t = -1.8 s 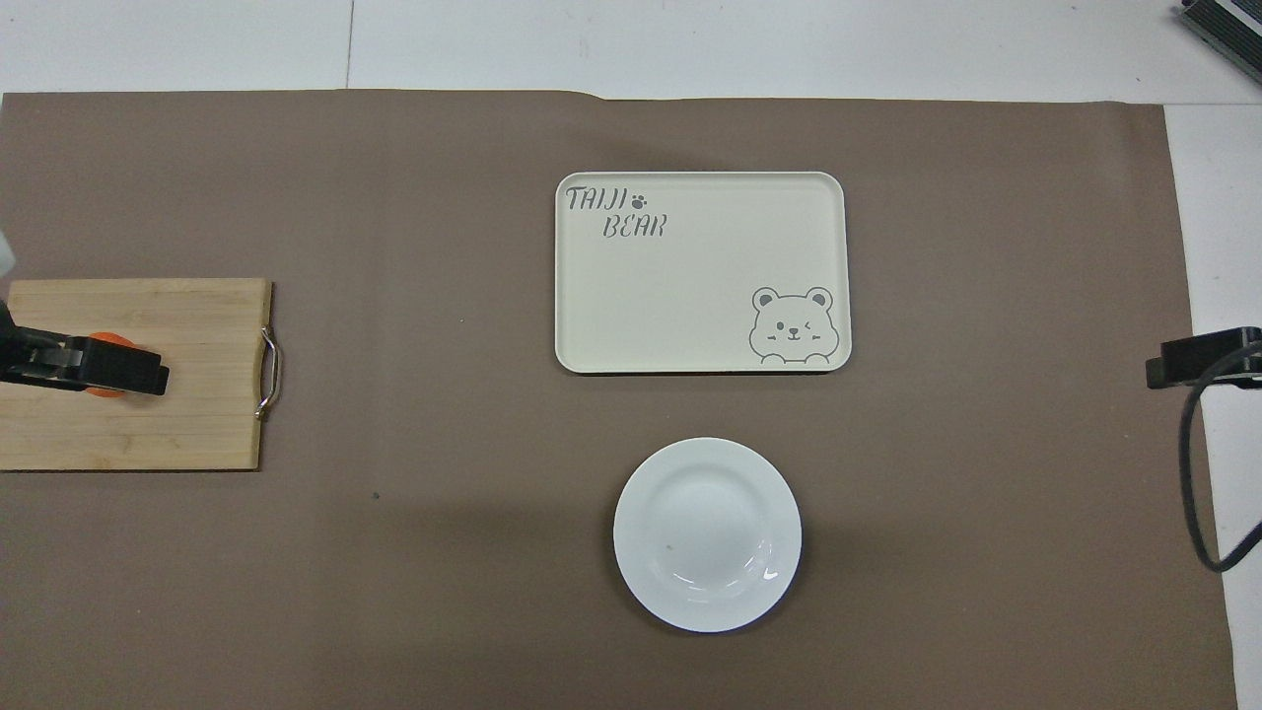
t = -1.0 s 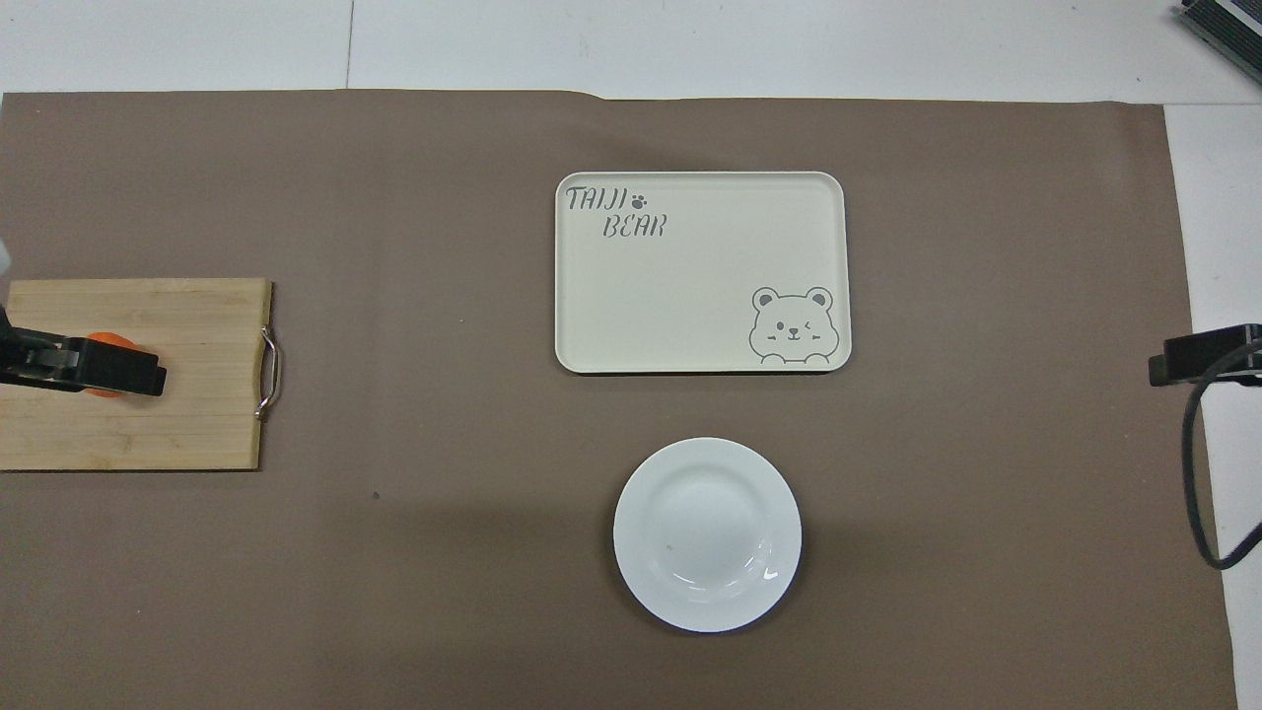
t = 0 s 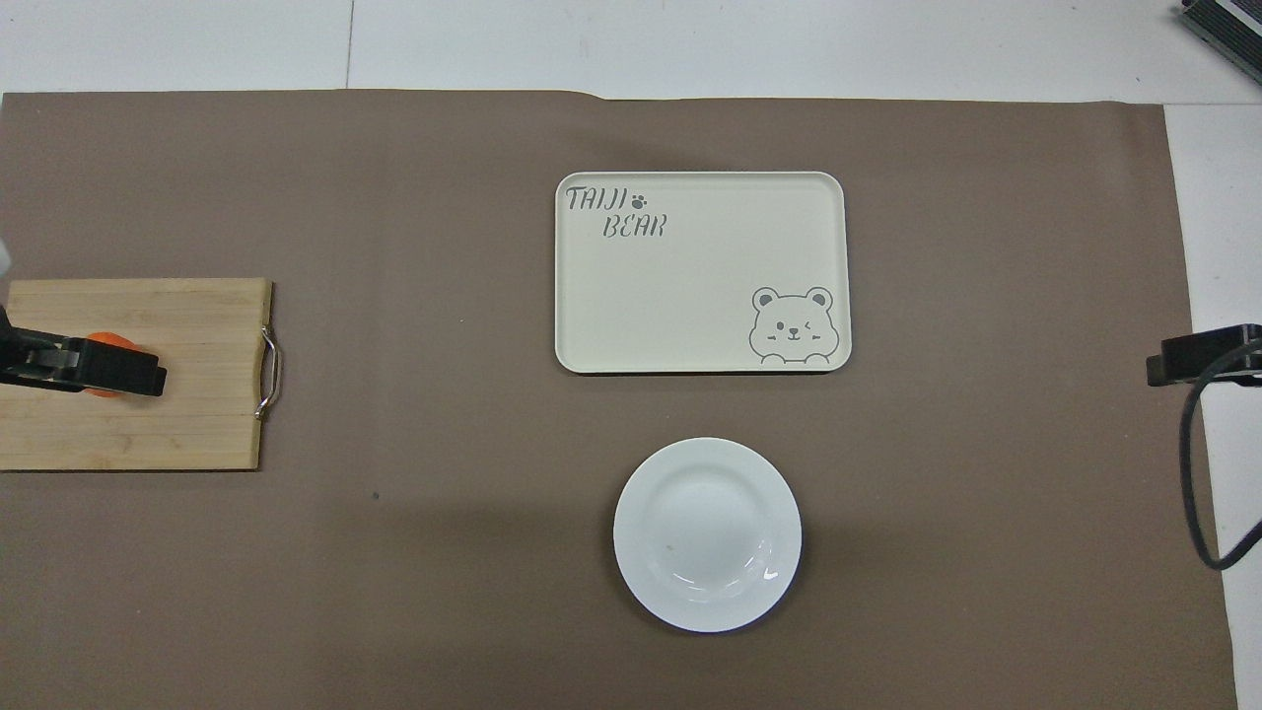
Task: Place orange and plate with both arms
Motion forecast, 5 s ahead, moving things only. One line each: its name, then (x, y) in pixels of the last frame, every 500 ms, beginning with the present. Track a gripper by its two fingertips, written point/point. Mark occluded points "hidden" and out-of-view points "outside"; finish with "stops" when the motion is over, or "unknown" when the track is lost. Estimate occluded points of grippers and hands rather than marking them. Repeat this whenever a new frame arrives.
orange: (110, 365) (110, 365) (110, 365) (110, 365) (110, 365) (110, 365) (110, 365) (110, 365) (110, 365) (107, 359) (125, 327)
robot's left gripper: (146, 379)/(32, 369) (134, 381)/(21, 368) (120, 383)/(7, 369) (98, 381)/outside (90, 379)/outside (97, 375)/(8, 372) (112, 368)/(32, 364) (127, 363)/(53, 358) (133, 363)/(66, 358) (128, 348)/(66, 339) (191, 312)/(127, 291)

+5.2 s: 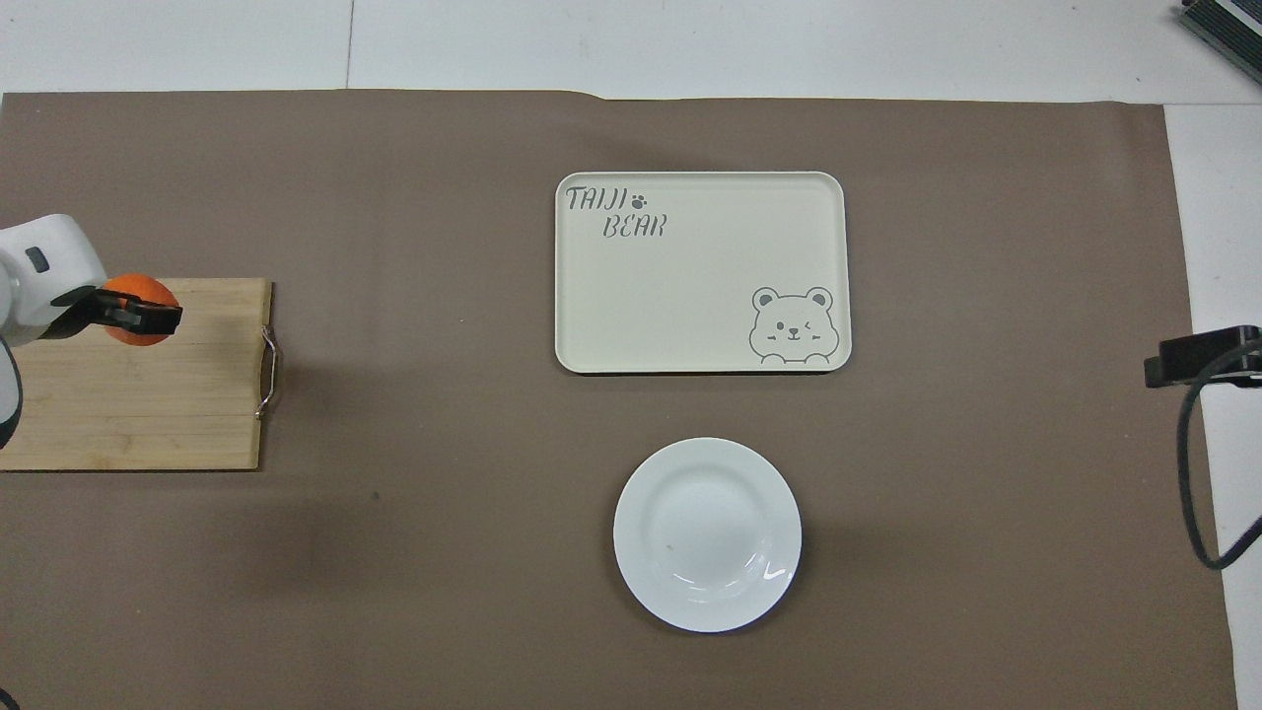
orange: (138, 310) (442, 361) hidden hidden hidden hidden (698, 532) stops
robot's left gripper: (274, 312)/(212, 288) (497, 361)/(437, 335) (680, 469)/(621, 442) (725, 531)/(668, 503) (732, 539)/(665, 507) (687, 504)/(613, 478) (502, 390)/(423, 375) (326, 341)/(235, 321) (242, 322)/(133, 305) (207, 297)/(96, 280) (212, 328)/(102, 309)
robot's right gripper: outside/(1156, 374) outside/(1154, 376) outside/(1155, 376) outside/(1155, 376) outside/(1150, 378) (1149, 400)/(1058, 402) (985, 449)/(918, 454) (864, 493)/(804, 504) (823, 500)/(766, 511) (799, 504)/(746, 513) (769, 517)/(748, 520)

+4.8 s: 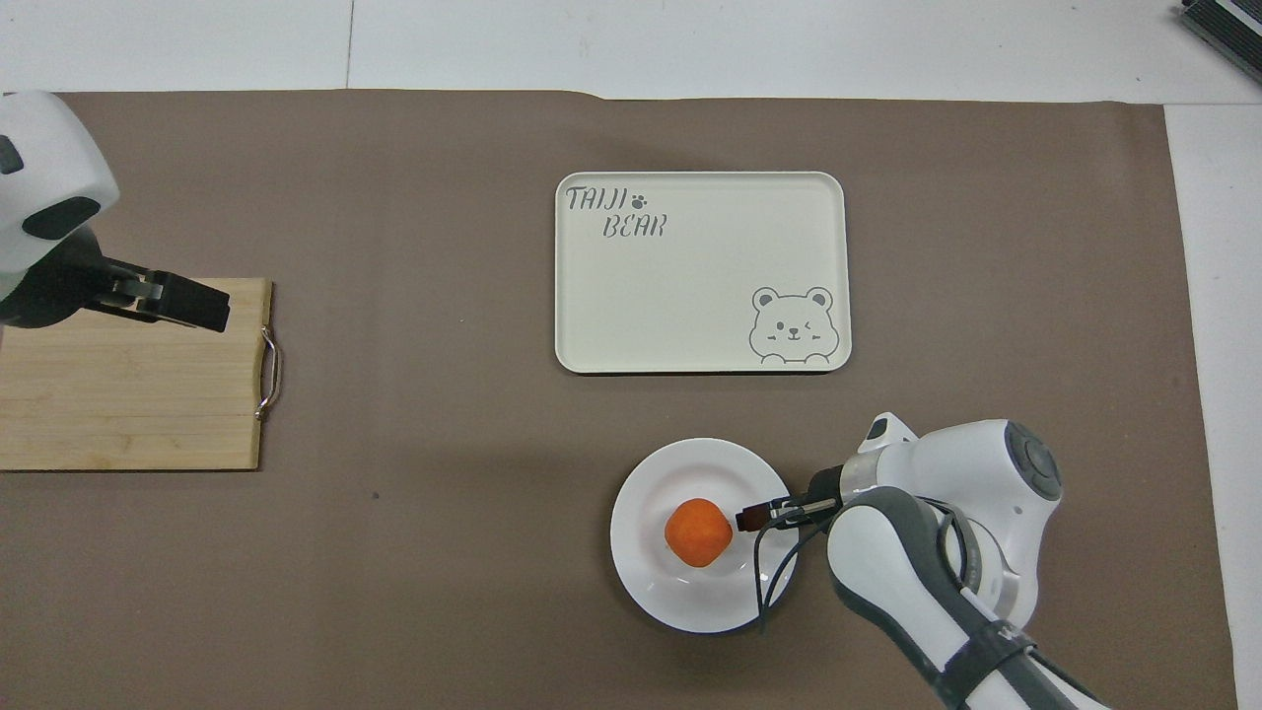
orange: (698, 532) (689, 525) (670, 491) (665, 446) (684, 358) (690, 261) (683, 209) (656, 229) (665, 254) (676, 265) (675, 269)
white round plate: (704, 534) (696, 533) (700, 505) (712, 465) (732, 385) (729, 298) (710, 249) (687, 262) (695, 284) (702, 299) (703, 303)
robot's left gripper: (211, 317)/(101, 298) (217, 335)/(109, 316) (213, 340)/(107, 323) (214, 342)/(108, 326) (213, 343)/(107, 326) (208, 342)/(101, 326) stops
robot's right gripper: (777, 515)/(741, 521) (759, 518)/(754, 519) (765, 489)/(761, 490) (776, 460)/(772, 460) (803, 386)/(799, 385) (803, 295)/(800, 293) (773, 254)/(770, 252) (745, 271)/(742, 270) (758, 286)/(754, 285) (763, 305)/(759, 304) (808, 297)/(771, 291)

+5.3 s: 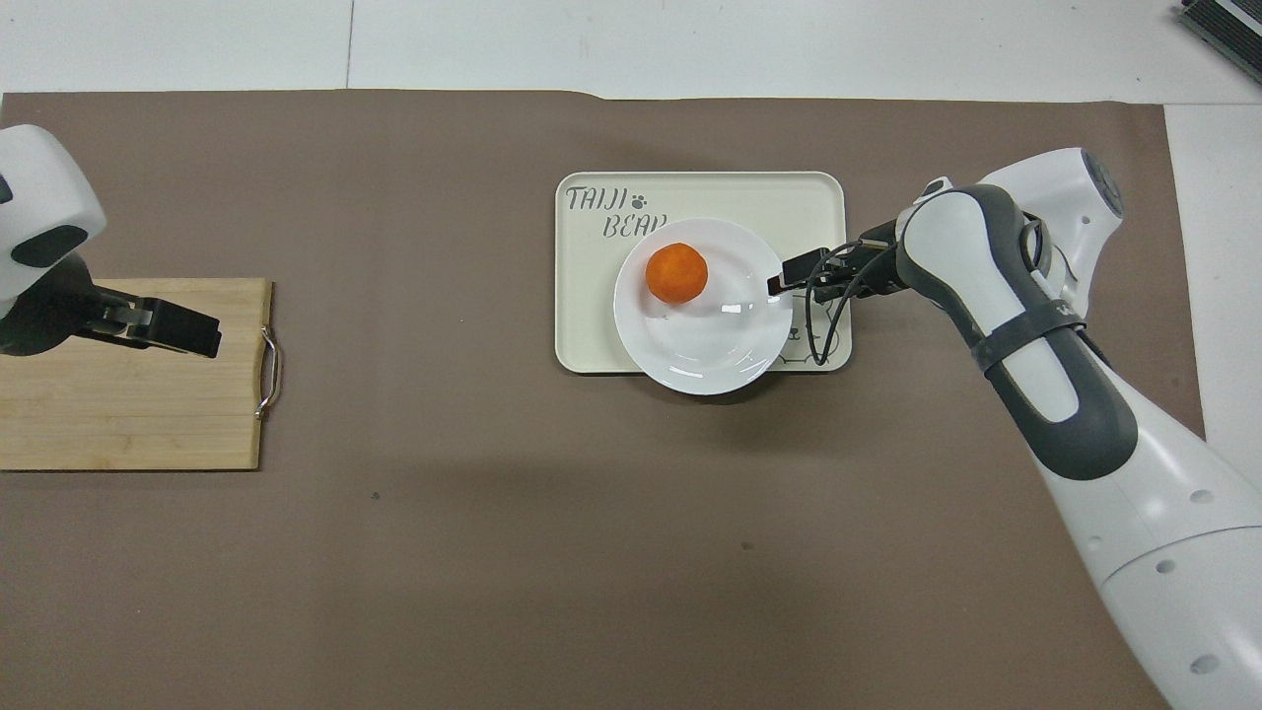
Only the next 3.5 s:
robot's right gripper: (840, 284)/(789, 279) (959, 257)/(883, 253) (1120, 299)/(1029, 286) (1234, 340)/(1134, 319) outside/(1182, 358) outside/(1164, 361) outside/(1153, 362) unknown

